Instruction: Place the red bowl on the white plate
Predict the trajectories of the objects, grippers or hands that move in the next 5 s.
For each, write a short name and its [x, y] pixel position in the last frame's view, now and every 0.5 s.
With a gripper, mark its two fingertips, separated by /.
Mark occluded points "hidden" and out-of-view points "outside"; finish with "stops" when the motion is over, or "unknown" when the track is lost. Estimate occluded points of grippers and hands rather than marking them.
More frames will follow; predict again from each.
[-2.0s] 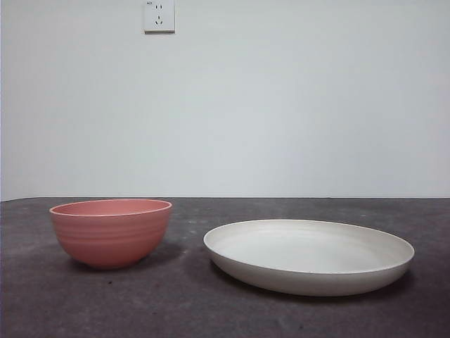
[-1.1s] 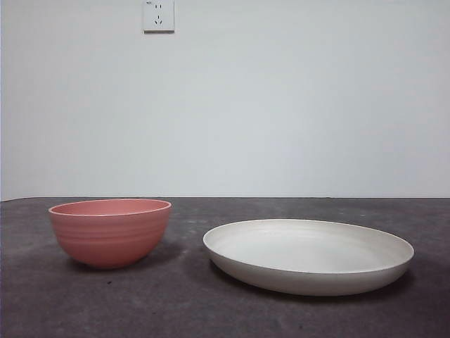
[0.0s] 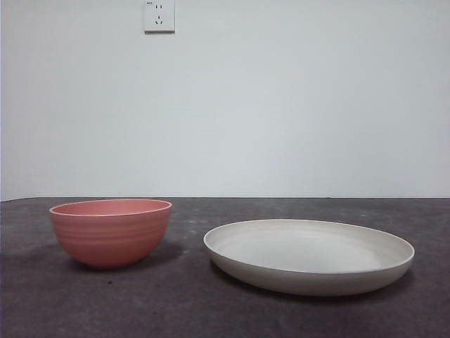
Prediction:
red bowl: [110, 233] [110, 233] [110, 233] [110, 233] [110, 233] [110, 233] [110, 233] [110, 233] [110, 233] [109, 231] [124, 213]
left gripper: outside outside outside outside outside [37, 11]/[0, 42] [78, 118]/[12, 148] [95, 203]/[21, 228] [98, 219]/[36, 240] [74, 225]/[58, 235] [89, 210]/[78, 213]

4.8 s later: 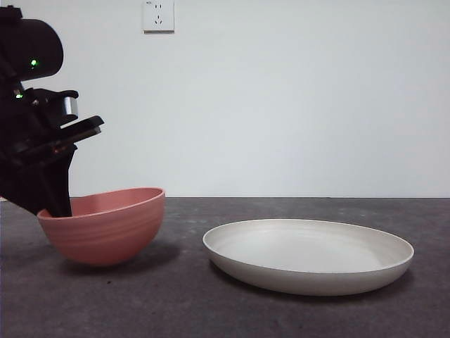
red bowl: [103, 226] [160, 190] [229, 188] [296, 223] [305, 229] [304, 233] stops
left gripper: [68, 226]/[57, 230] [124, 182]/[114, 184] [190, 173]/[181, 174] [253, 207]/[243, 208] [268, 211]/[252, 213] [286, 197]/[238, 203] [258, 79]/[193, 86] outside outside outside outside

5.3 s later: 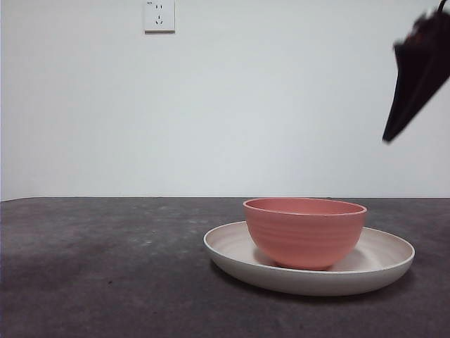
red bowl: [304, 233] [304, 233] [304, 233] [304, 230] [255, 194] [197, 204] [189, 232] stops
white plate: [309, 257] [309, 257] [309, 257] [308, 255] [257, 220] [195, 229] [187, 257] stops
right gripper: [385, 142]/[449, 180] [374, 205]/[415, 231] [372, 242]/[407, 259] [376, 254]/[392, 254] [326, 214]/[342, 213] [272, 223]/[288, 221] [270, 222]/[298, 231] [282, 165]/[336, 199] [328, 67]/[389, 112] [390, 27]/[442, 89] outside

